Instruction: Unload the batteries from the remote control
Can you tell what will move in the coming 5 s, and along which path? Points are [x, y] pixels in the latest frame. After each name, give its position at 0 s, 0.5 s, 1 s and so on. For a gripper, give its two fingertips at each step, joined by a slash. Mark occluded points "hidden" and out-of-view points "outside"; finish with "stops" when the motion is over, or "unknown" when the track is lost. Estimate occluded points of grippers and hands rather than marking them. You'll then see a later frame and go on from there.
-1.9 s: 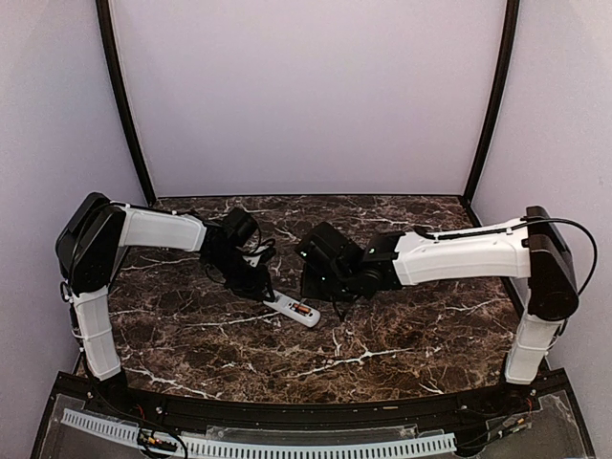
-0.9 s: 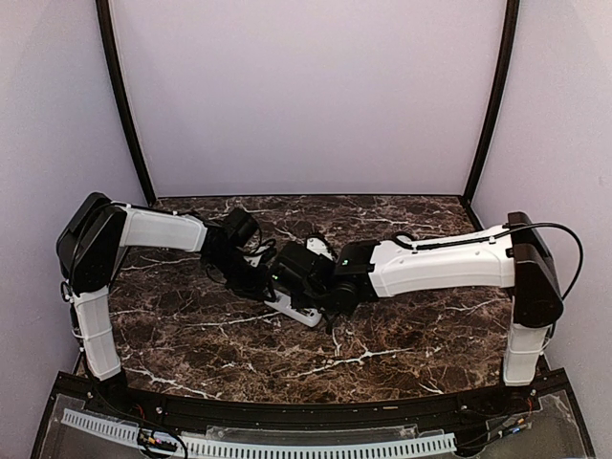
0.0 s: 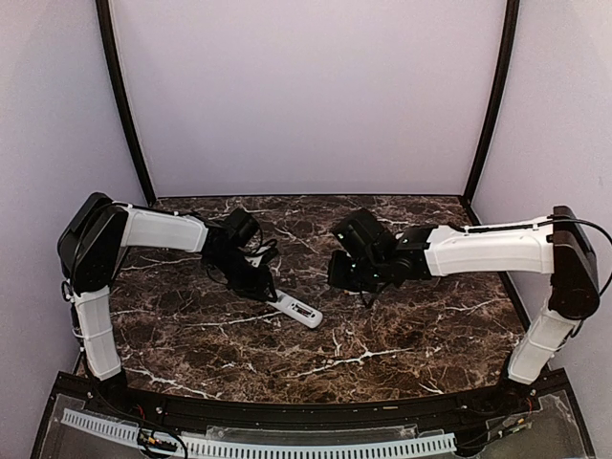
clear-handled screwdriver: hidden [336, 278] [326, 287] [318, 292] [317, 292] [316, 293] [314, 294] stops
robot's left gripper: [267, 301]/[276, 302] [275, 306]/[284, 307] [275, 306]/[284, 307] [275, 306]/[285, 307] [277, 308]/[286, 309] [278, 310]/[287, 311] [279, 311]/[287, 312] [279, 312]/[287, 312] [279, 312]/[287, 312] [278, 311]/[286, 311] [275, 307]/[284, 307]
robot's right gripper: [332, 276]/[335, 277] [331, 274]/[334, 275] [323, 282]/[326, 283] [320, 286]/[323, 287] [319, 284]/[322, 286] [319, 283]/[322, 285] [315, 285]/[318, 287] [317, 287]/[320, 289] [319, 293]/[321, 296] [319, 297]/[321, 300] [316, 291]/[318, 293]

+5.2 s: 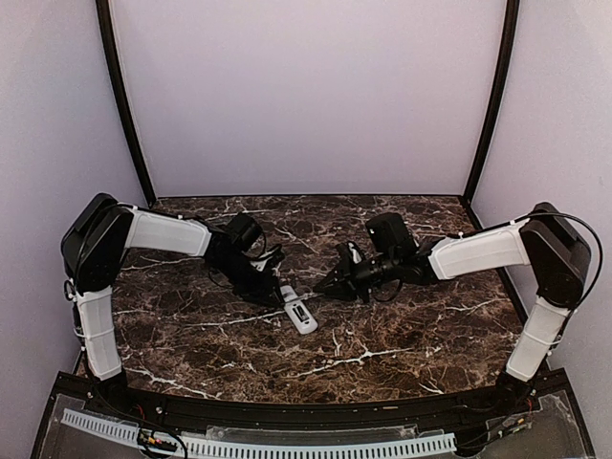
clear-handled screwdriver: [310, 296] [327, 288] [330, 292] [325, 299] [322, 301] [314, 303] [309, 304] [324, 297] [358, 294] [361, 302] [372, 300]
dark battery: [299, 314] [299, 314] [299, 314] [299, 314] [299, 314] [292, 316] [276, 328] [270, 339] stops
robot's left gripper: [272, 304]/[282, 304] [271, 303]/[282, 303] [272, 305]/[283, 304] [274, 307]/[285, 307] [275, 308]/[285, 308] [275, 308]/[285, 308] [275, 308]/[285, 308] [270, 304]/[284, 305] [211, 221]/[229, 218] [194, 211]/[214, 207] [195, 211]/[214, 207]
robot's right gripper: [315, 291]/[317, 293] [330, 281]/[333, 283] [330, 290]/[333, 292] [328, 294]/[331, 296] [324, 297]/[327, 298] [316, 298]/[319, 300] [312, 302]/[315, 304] [321, 286]/[323, 288] [362, 297]/[365, 299] [358, 298]/[367, 304] [362, 299]/[386, 311]

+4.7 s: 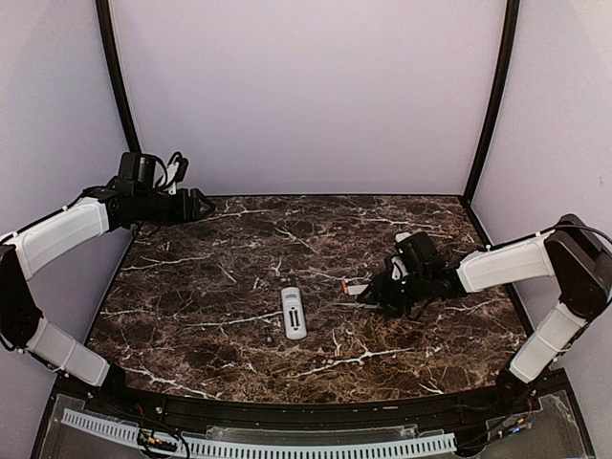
white remote control with display: [412, 250] [412, 250] hidden hidden [412, 250] [412, 250] [412, 250] [413, 249] [408, 249] [317, 283] [190, 316]
clear-handled screwdriver: [364, 305] [377, 298] [382, 295] stops
robot's left gripper: [195, 211]/[214, 207] [194, 212]/[214, 207] [193, 212]/[213, 208] [188, 207]/[209, 203] [187, 206]/[208, 202] [188, 206]/[209, 202] [188, 206]/[209, 202] [188, 206]/[209, 202] [191, 207]/[211, 202] [263, 243]/[279, 233] [290, 254]/[304, 242]
robot's right gripper: [358, 299]/[372, 308] [368, 298]/[397, 310] [378, 288]/[413, 289] [369, 276]/[404, 269] [396, 254]/[431, 257] [405, 249]/[436, 250] [409, 255]/[431, 254] [409, 256]/[424, 256] [406, 257]/[419, 258] [348, 268]/[362, 267] [301, 257]/[313, 256]

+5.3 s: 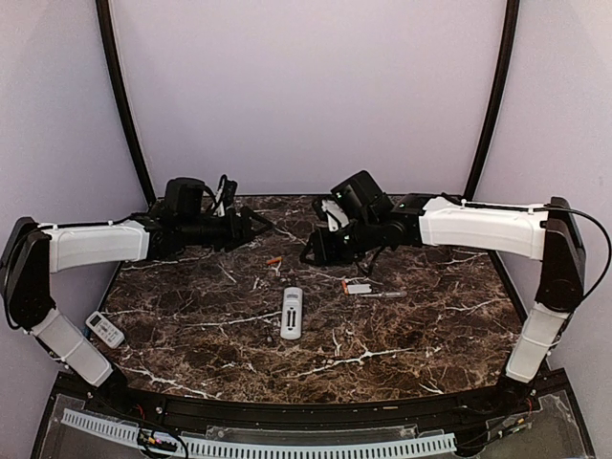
white remote control with display: [105, 329] [100, 331] [100, 331] [100, 331] [100, 331] [101, 331] [102, 329] [109, 324] [157, 294] [212, 258] [250, 231]
orange battery: [274, 260] [268, 249] [265, 244] [264, 242] [264, 242] [264, 242] [264, 242] [264, 242] hidden hidden hidden
robot's left gripper: [256, 237]/[272, 227] [245, 237]/[262, 228] [232, 238]/[251, 229] [171, 260]/[199, 243] [100, 316]/[122, 287] [86, 341]/[102, 311] [95, 339]/[107, 318] [104, 333]/[112, 317] [151, 285]/[160, 270] [224, 240]/[233, 227] [248, 235]/[255, 219]
robot's right gripper: [301, 259]/[314, 259] [300, 260]/[322, 260] [308, 255]/[342, 256] [347, 241]/[381, 246] [382, 220]/[412, 229] [383, 216]/[412, 225] [388, 212]/[417, 222] [388, 215]/[417, 225] [353, 221]/[380, 226] [276, 234]/[304, 233] [249, 242]/[275, 238]

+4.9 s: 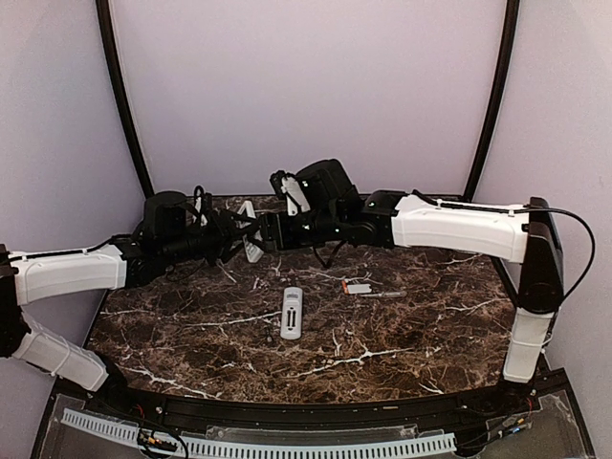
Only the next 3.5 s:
white remote control with display: [250, 231] [251, 227] [277, 224] hidden hidden hidden [324, 263] [324, 263]
robot's left gripper: [247, 237]/[255, 222] [250, 234]/[258, 218] [202, 233]/[220, 213] [166, 228]/[185, 211] [165, 229]/[185, 213] [160, 246]/[181, 230] [116, 239]/[141, 225] [123, 239]/[152, 232]
robot's right gripper: [248, 239]/[276, 236] [258, 244]/[264, 243] [316, 244]/[322, 243] [331, 271]/[342, 265] [311, 279]/[340, 266] [341, 247]/[374, 244] [450, 216]/[481, 224] [459, 233]/[493, 235]

